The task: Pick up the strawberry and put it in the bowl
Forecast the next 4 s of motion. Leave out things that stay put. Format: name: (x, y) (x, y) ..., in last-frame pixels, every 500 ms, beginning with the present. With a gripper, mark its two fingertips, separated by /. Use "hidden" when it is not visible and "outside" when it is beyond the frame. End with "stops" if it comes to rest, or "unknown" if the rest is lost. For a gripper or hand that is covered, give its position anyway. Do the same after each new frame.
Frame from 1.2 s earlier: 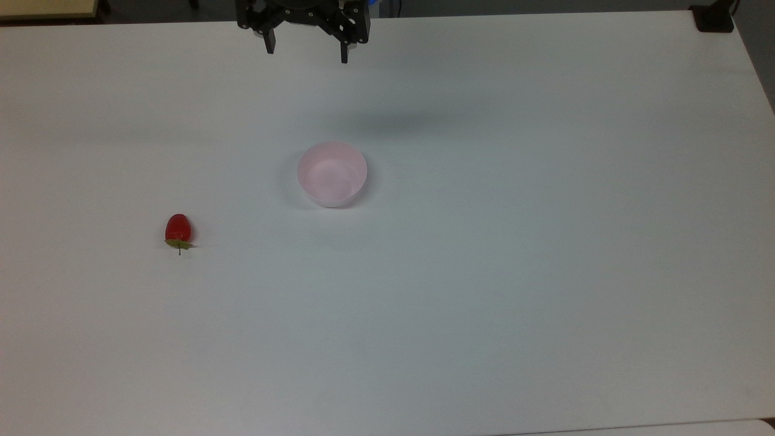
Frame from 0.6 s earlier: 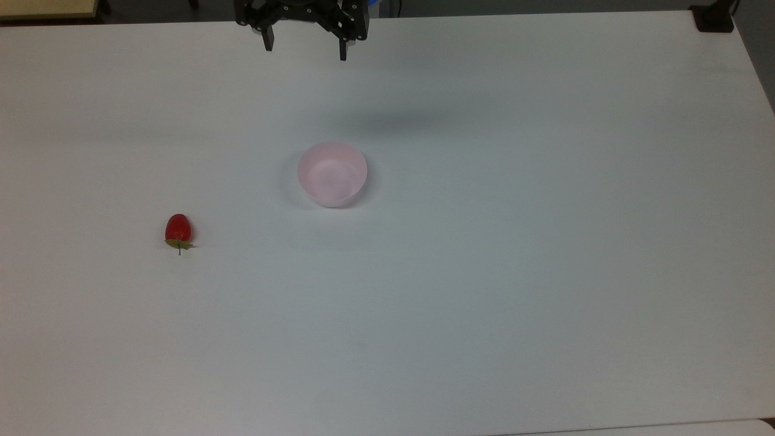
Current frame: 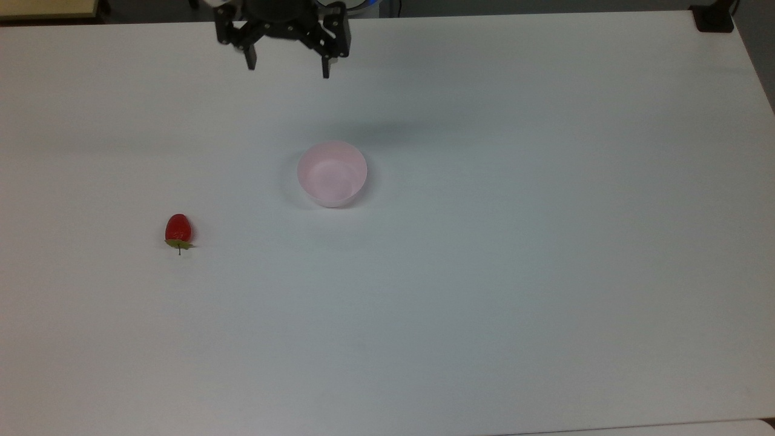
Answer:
red strawberry: (179, 231) (179, 231) (179, 231) (179, 232) (226, 198) (305, 173) (332, 169) (344, 171) (344, 171)
gripper: (255, 64)/(323, 71) (191, 143)/(254, 142) (150, 213)/(204, 217) (166, 236)/(199, 239) (196, 209)/(222, 209) (301, 178)/(325, 174) (328, 171)/(351, 167) (307, 170)/(358, 162) (288, 107)/(349, 106)

